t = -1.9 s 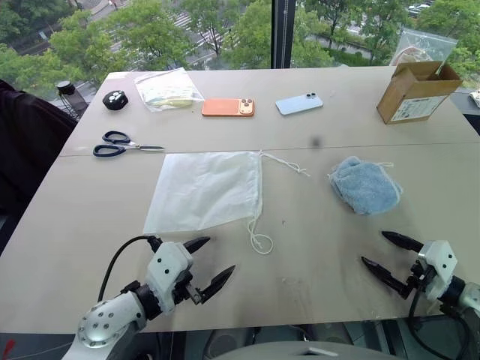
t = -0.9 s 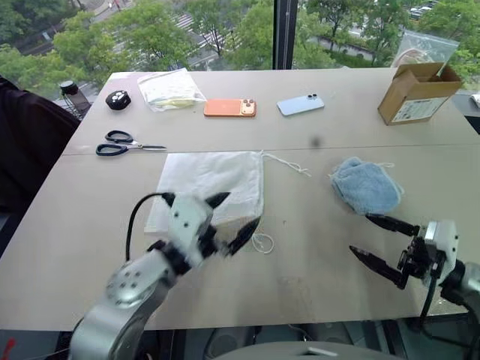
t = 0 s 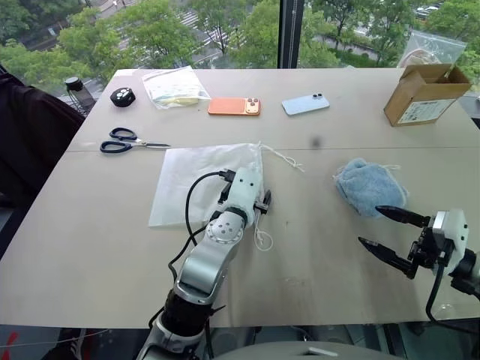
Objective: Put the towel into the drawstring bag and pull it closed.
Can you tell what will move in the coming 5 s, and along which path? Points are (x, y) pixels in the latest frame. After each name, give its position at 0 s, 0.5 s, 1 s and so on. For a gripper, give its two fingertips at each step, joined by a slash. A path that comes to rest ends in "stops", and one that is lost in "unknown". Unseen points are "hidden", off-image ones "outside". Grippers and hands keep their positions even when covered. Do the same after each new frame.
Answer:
white drawstring bag: (209, 185) (192, 187) (197, 174) (205, 163) (206, 161) (208, 161) (211, 161) (213, 160) (218, 160) (225, 159) (225, 159)
blue towel: (371, 187) (371, 187) (371, 187) (369, 185) (371, 177) (366, 176) (335, 151) (304, 125) (289, 152) (278, 178) (275, 191)
left gripper: (239, 182)/(269, 191) (233, 196)/(238, 199) (217, 176)/(223, 178) (215, 167)/(220, 171) (209, 162)/(216, 166) (211, 163)/(216, 167) (217, 164)/(222, 168) (223, 165)/(228, 169) (229, 160)/(233, 164) (237, 159)/(240, 164) (237, 152)/(240, 156)
right gripper: (375, 207)/(358, 238) (376, 207)/(358, 238) (386, 173)/(360, 192) (373, 179)/(350, 194) (369, 177)/(359, 183) (364, 178)/(355, 184) (338, 154)/(330, 161) (311, 131)/(305, 138) (298, 156)/(293, 163) (290, 174)/(285, 185) (287, 186)/(283, 197)

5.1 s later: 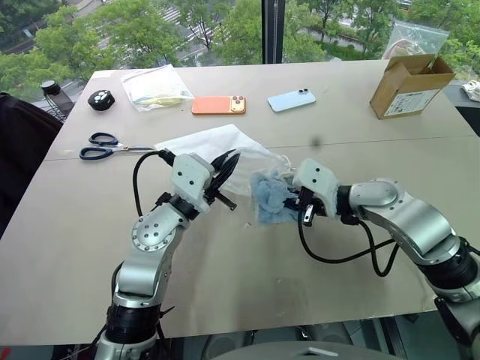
white drawstring bag: (224, 159) (228, 144) (255, 135) (248, 147) (241, 160) (241, 163) stops
blue towel: (276, 196) (269, 166) (284, 137) (274, 150) (264, 163) (261, 167) (262, 168) (261, 168) (258, 169) stops
left gripper: (236, 149)/(240, 153) (267, 167)/(270, 172) (275, 164)/(279, 168) (267, 154)/(270, 158) (258, 144)/(262, 148) (252, 141)/(256, 144) (251, 140)/(256, 144) (252, 143)/(257, 146) (251, 145)/(255, 149) (250, 148)/(255, 152) (249, 149)/(254, 153)
right gripper: (287, 191)/(283, 202) (272, 161)/(270, 168) (289, 133)/(287, 140) (290, 143)/(281, 156) (291, 154)/(275, 172) (300, 155)/(282, 179) (275, 163)/(258, 194) (279, 166)/(263, 192) (293, 166)/(279, 186) (317, 165)/(304, 181) (298, 170)/(289, 188)

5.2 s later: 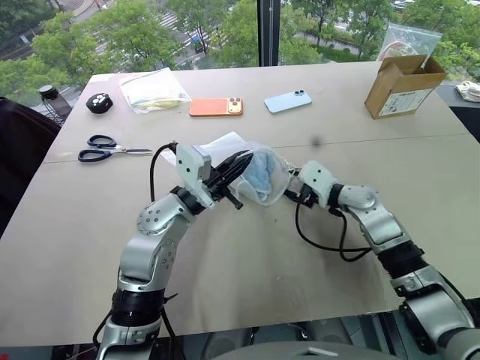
white drawstring bag: (239, 165) (245, 163) (260, 156) (264, 151) (263, 153) (261, 155) (260, 155) (261, 153) (266, 138) (262, 123) (233, 135)
blue towel: (257, 172) (260, 167) (271, 152) (275, 147) (274, 149) (273, 150) (271, 151) (270, 149) (271, 135) (264, 121) (235, 138)
left gripper: (249, 150)/(253, 154) (249, 147)/(253, 151) (247, 136)/(254, 142) (234, 155)/(246, 165) (244, 172)/(255, 183) (253, 189)/(264, 200) (262, 194)/(273, 205) (258, 188)/(265, 195) (192, 138)/(196, 140) (83, 79)/(88, 80) (46, 113)/(52, 114)
right gripper: (291, 172)/(283, 191) (298, 152)/(296, 156) (317, 119)/(314, 122) (305, 97)/(303, 101) (303, 97)/(301, 100) (300, 96)/(298, 99) (297, 96)/(295, 99) (300, 95)/(297, 98) (330, 75)/(327, 79) (382, 55)/(379, 59) (416, 75)/(408, 79)

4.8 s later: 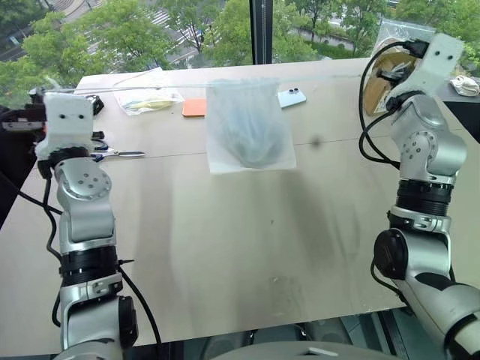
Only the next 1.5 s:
white drawstring bag: (249, 128) (209, 146) (229, 212) (228, 218)
blue towel: (250, 130) (212, 150) (231, 213) (232, 219)
left gripper: (49, 90)/(55, 90) (41, 148)/(47, 150) (200, 155)/(208, 160) (151, 209)/(172, 231)
right gripper: (399, 67)/(396, 71) (443, 87)/(426, 90) (387, 103)/(373, 109) (347, 181)/(336, 196)

